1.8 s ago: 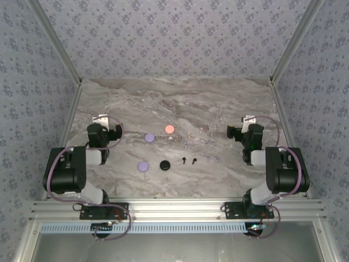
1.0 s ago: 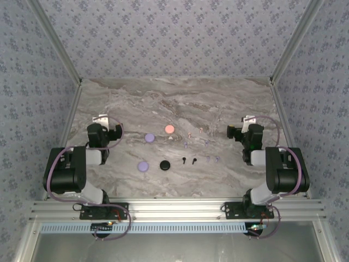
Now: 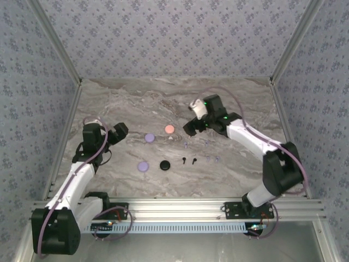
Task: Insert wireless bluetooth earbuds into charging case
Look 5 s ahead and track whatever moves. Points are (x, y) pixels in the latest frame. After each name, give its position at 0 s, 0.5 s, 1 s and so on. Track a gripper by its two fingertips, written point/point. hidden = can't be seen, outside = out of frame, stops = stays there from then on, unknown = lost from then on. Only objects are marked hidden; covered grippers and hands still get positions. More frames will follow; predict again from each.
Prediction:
pink round charging case: (170, 129) (170, 129) (170, 129) (171, 131) (172, 128) (174, 123) (175, 117) (175, 115) (175, 116) (179, 119) (180, 118)
robot's left gripper: (109, 134)/(124, 125) (109, 135)/(123, 126) (108, 137)/(122, 127) (107, 137)/(122, 127) (129, 127)/(141, 121) (165, 117)/(172, 117) (176, 119)/(180, 119) (177, 119)/(179, 119) (173, 116)/(175, 119) (178, 120)/(179, 123) (178, 119)/(180, 123)
robot's right gripper: (186, 126)/(200, 114) (170, 135)/(174, 118) (169, 138)/(169, 123) (169, 135)/(169, 126) (173, 124)/(175, 113) (178, 122)/(182, 110) (175, 123)/(179, 111) (174, 127)/(181, 107) (187, 124)/(199, 103) (182, 120)/(193, 102) (183, 112)/(196, 94)

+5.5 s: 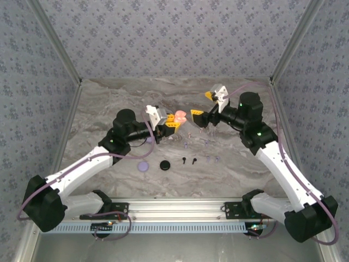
pink round charging case: (181, 117) (172, 125) (170, 125) (169, 126) (169, 126) (170, 125) (174, 123) (177, 118) (179, 115) stops
pink earbud: (201, 130) hidden hidden (201, 130) (201, 130) (201, 130) hidden hidden (185, 113) hidden hidden
robot's left gripper: (178, 119)/(180, 122) (170, 126)/(172, 129) (168, 127)/(170, 130) (167, 127)/(169, 130) (167, 127)/(169, 130) (167, 126)/(169, 129) (172, 124)/(174, 127) (177, 118)/(179, 120) (179, 116)/(181, 118) stops
robot's right gripper: (192, 109)/(206, 94) (198, 124)/(213, 121) (199, 126)/(209, 125) (199, 128)/(206, 127) (198, 128)/(204, 128) (199, 128)/(203, 128) (199, 110)/(203, 109) (194, 105)/(198, 104) (186, 105)/(189, 104) (183, 106)/(186, 105) (181, 108)/(185, 107)

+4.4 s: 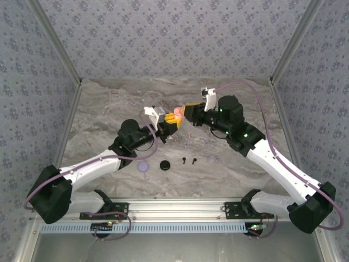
pink round charging case: (179, 114) (179, 114) (179, 114) (176, 115) (166, 119) (162, 122) (161, 123) (161, 123) (161, 123) (166, 124) (175, 127)
pink earbud: hidden hidden hidden (180, 114) (170, 118) (165, 121) (165, 122) (165, 122) (165, 122) (169, 124) (179, 127)
robot's left gripper: (179, 116)/(181, 118) (179, 115)/(181, 118) (179, 115)/(181, 118) (175, 116)/(177, 118) (163, 121)/(166, 124) (161, 125)/(163, 127) (160, 125)/(163, 127) (160, 125)/(163, 127) (160, 125)/(163, 128) (163, 127)/(166, 129) (176, 128)/(178, 130)
robot's right gripper: (183, 105)/(187, 104) (182, 107)/(185, 107) (180, 111)/(186, 110) (195, 104)/(206, 103) (194, 122)/(204, 122) (189, 132)/(196, 131) (186, 133)/(193, 132) (188, 133)/(192, 133) (188, 133)/(192, 133) (193, 118)/(196, 117) (188, 112)/(191, 109)

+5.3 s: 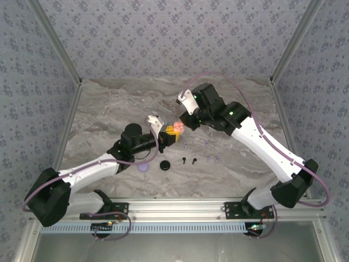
pink round charging case: (178, 128) (178, 128) (178, 128) (178, 127) (178, 124) (178, 118) (177, 114) (177, 114) (177, 115) (178, 117) (168, 118)
pink earbud: (182, 129) (182, 129) hidden hidden (182, 123) (181, 118) (180, 115) hidden hidden hidden hidden
pink earbud: hidden hidden hidden hidden (177, 122) (176, 117) (176, 114) (175, 114) hidden hidden hidden
robot's left gripper: (178, 129)/(179, 131) (178, 129)/(180, 131) (178, 129)/(179, 131) (178, 129)/(180, 131) (178, 125)/(180, 128) (177, 120)/(179, 123) (177, 115)/(178, 118) (177, 115)/(179, 119) (177, 115)/(179, 119) (177, 116)/(179, 119) (173, 120)/(175, 122)
robot's right gripper: (182, 115)/(184, 113) (179, 120)/(182, 117) (177, 122)/(180, 119) (175, 124)/(179, 120) (177, 114)/(186, 107) (181, 111)/(191, 104) (181, 109)/(192, 102) (176, 111)/(184, 104) (174, 112)/(179, 107) (177, 113)/(183, 106) (197, 105)/(214, 97)

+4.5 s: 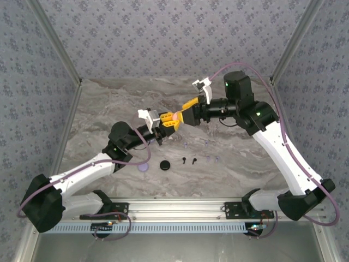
pink round charging case: (178, 117) (168, 118) (158, 118) (150, 119) stops
robot's left gripper: (177, 116)/(179, 119) (173, 120)/(175, 122) (150, 118)/(152, 118) (150, 121)/(152, 120) (148, 120)/(154, 118) (143, 117)/(150, 115) (123, 112)/(136, 111) (111, 117)/(127, 115) (110, 118)/(127, 116) (111, 119)/(127, 116) (114, 117)/(130, 116)
robot's right gripper: (177, 113)/(183, 106) (197, 106)/(213, 97) (200, 104)/(218, 98) (202, 104)/(220, 99) (208, 105)/(225, 103) (204, 117)/(221, 113) (176, 148)/(190, 136) (158, 166)/(170, 152) (159, 170)/(169, 158) (160, 171)/(168, 161) (164, 165)/(170, 158)

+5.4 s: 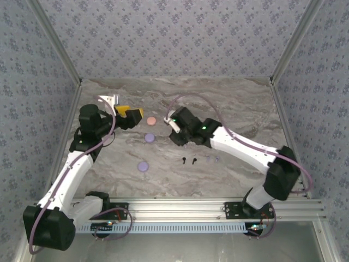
black round charging case: hidden (184, 117) (181, 116) (179, 116) (178, 116) (178, 115) (175, 115) (177, 116) (177, 116) (178, 117) (172, 120)
robot's left gripper: (129, 106)/(142, 109) (156, 109)/(162, 115) (169, 111)/(174, 118) (176, 115)/(179, 118) (178, 117)/(179, 118) (176, 116)/(177, 117) (173, 116)/(175, 118) (175, 117)/(176, 119) (176, 117)/(177, 120) (177, 119)/(178, 122) (171, 122)/(172, 125)
robot's right gripper: (173, 135)/(180, 128) (181, 119)/(188, 110) (178, 119)/(184, 110) (176, 119)/(182, 110) (176, 119)/(182, 109) (182, 124)/(196, 103) (189, 117)/(202, 103) (182, 116)/(194, 104) (181, 112)/(194, 99) (183, 109)/(197, 97) (204, 112)/(221, 110)

